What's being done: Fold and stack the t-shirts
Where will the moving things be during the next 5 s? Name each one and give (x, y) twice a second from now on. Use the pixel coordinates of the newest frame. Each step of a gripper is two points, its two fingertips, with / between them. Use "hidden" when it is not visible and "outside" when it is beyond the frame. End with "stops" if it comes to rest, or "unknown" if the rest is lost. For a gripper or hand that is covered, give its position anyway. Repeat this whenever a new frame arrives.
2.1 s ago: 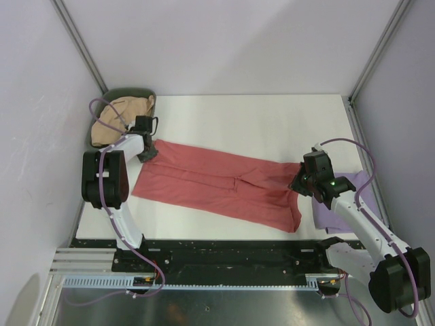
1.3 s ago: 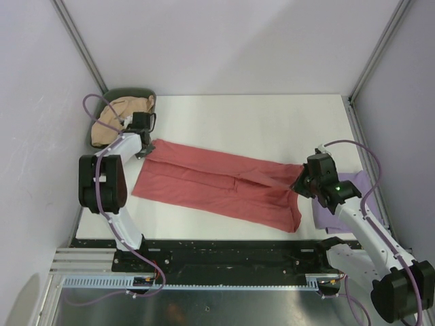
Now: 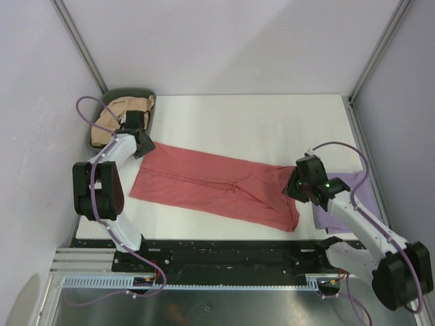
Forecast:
robot's left gripper: (143, 155)/(150, 150) (230, 160)/(238, 160) (251, 174)/(258, 176) (251, 180)/(254, 180) (250, 178)/(250, 178) (246, 184)/(246, 184) (245, 184)/(245, 184) (240, 190)/(240, 190) (234, 196)/(234, 196) (233, 188)/(242, 190) (230, 183)/(239, 185)
robot's right gripper: (283, 192)/(290, 195) (281, 189)/(287, 192) (287, 196)/(292, 199) (286, 198)/(292, 201) (284, 199)/(290, 202) (284, 204)/(290, 207) (286, 205)/(286, 205) (285, 207)/(285, 207) (283, 210)/(283, 210) (277, 212)/(286, 218) (274, 218)/(282, 227)

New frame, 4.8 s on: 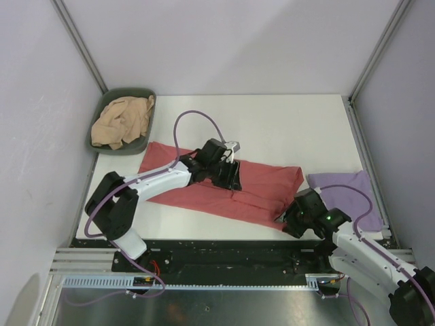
red t-shirt: (217, 185) (217, 179) (219, 155) (220, 154) (224, 155) (238, 161) (243, 162) stops
robot's left gripper: (232, 186)/(241, 188) (219, 177)/(228, 178) (208, 181)/(217, 182) (200, 186)/(206, 186) (202, 190)/(207, 192) (238, 197)/(242, 199) (268, 189)/(275, 191) (207, 181)/(213, 181) (192, 192)/(193, 192) (189, 197)/(191, 197) (188, 192)/(192, 191)
robot's right gripper: (275, 221)/(283, 229) (280, 196)/(286, 205) (281, 132)/(289, 138) (286, 134)/(295, 139) (288, 140)/(295, 144) (297, 122)/(303, 127) (299, 115)/(308, 121) (263, 168)/(273, 172) (245, 213)/(254, 216) (246, 222)/(256, 225) (246, 228)/(252, 230)

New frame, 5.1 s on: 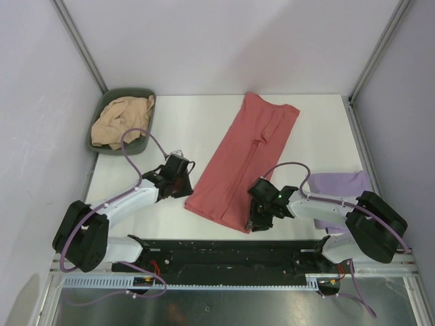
red t-shirt: (245, 162) (248, 164) (251, 165) (251, 165) (251, 165) (252, 165) (255, 158) (258, 145) (259, 141) stops
robot's left gripper: (187, 192)/(191, 191) (193, 199)/(200, 198) (200, 208)/(207, 208) (198, 209)/(205, 209) (198, 213)/(204, 213) (205, 214)/(205, 214) (226, 183)/(226, 183) (237, 151)/(237, 151) (239, 143)/(239, 143) (236, 131)/(236, 131) (230, 132)/(238, 129)
robot's right gripper: (247, 228)/(251, 230) (265, 226)/(265, 226) (267, 231)/(268, 232) (265, 230)/(272, 232) (266, 232)/(272, 235) (267, 233)/(268, 233) (271, 204)/(271, 204) (279, 166)/(279, 166) (284, 156)/(284, 156) (288, 149)/(288, 149) (284, 142)/(293, 148)

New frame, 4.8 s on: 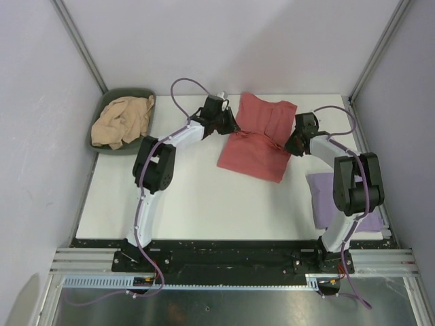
red t-shirt: (259, 138) (259, 138) (259, 138) (258, 139) (241, 154) (234, 161) stops
robot's left gripper: (237, 130)/(239, 129) (219, 136)/(225, 134) (215, 161)/(220, 159) (221, 166)/(222, 166) (206, 191)/(206, 191) (192, 195)/(200, 192) (205, 159)/(210, 158) (201, 160)/(203, 159) (198, 158)/(202, 157) (190, 170)/(195, 169) (190, 192)/(195, 190)
robot's right gripper: (286, 149)/(289, 150) (283, 142)/(289, 146) (274, 174)/(275, 174) (275, 178)/(276, 178) (273, 188)/(275, 189) (273, 188)/(277, 190) (271, 182)/(274, 183) (272, 182)/(275, 184) (267, 197)/(271, 198) (266, 202)/(270, 204) (262, 201)/(268, 203)

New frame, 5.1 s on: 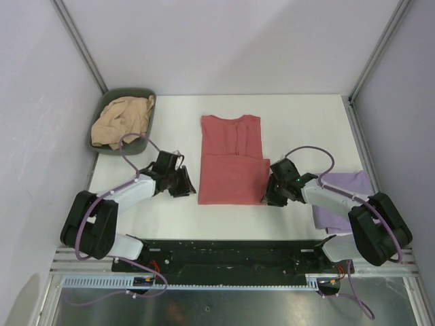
red t-shirt: (234, 161) (234, 161) (234, 161) (234, 161) (234, 162) (235, 161) (236, 159) (238, 147) (238, 164) (234, 180) (232, 171)
robot's left gripper: (190, 194)/(195, 192) (193, 201)/(200, 199) (197, 202)/(203, 201) (202, 203)/(203, 203) (202, 208)/(202, 208) (198, 213)/(198, 213) (204, 144)/(204, 144) (213, 132)/(213, 132) (210, 148)/(210, 148) (204, 155)/(204, 155) (192, 145)/(204, 139)
robot's right gripper: (262, 201)/(267, 203) (263, 201)/(267, 203) (263, 201)/(264, 202) (263, 201)/(263, 201) (262, 210)/(262, 210) (269, 214)/(270, 214) (268, 149)/(268, 149) (262, 132)/(262, 132) (265, 151)/(265, 151) (268, 160)/(268, 160) (268, 147)/(275, 151)

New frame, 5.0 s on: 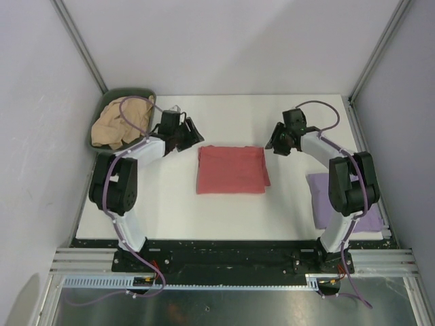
red t-shirt: (232, 170) (232, 170) (230, 164) (230, 164) (228, 165) (216, 171) (208, 174) (202, 176) (196, 178) stops
folded purple t-shirt: (346, 202) (346, 202) (346, 202) (346, 202) (346, 202) (346, 202) (332, 192) (314, 179) (295, 165) (291, 162) (290, 162)
robot's left gripper: (193, 145)/(203, 139) (207, 153)/(207, 153) (197, 149)/(200, 147) (188, 166)/(197, 162) (199, 184)/(203, 182) (187, 188)/(187, 188) (167, 194)/(167, 194) (162, 196)/(162, 196) stops
robot's right gripper: (266, 148)/(273, 151) (254, 151)/(256, 152) (255, 148)/(258, 150) (267, 141)/(273, 143) (301, 163)/(309, 167) (311, 173)/(319, 177) (310, 181)/(318, 184) (306, 179)/(306, 179) (271, 152)/(271, 152) (248, 140)/(259, 145) (226, 155)/(237, 157)

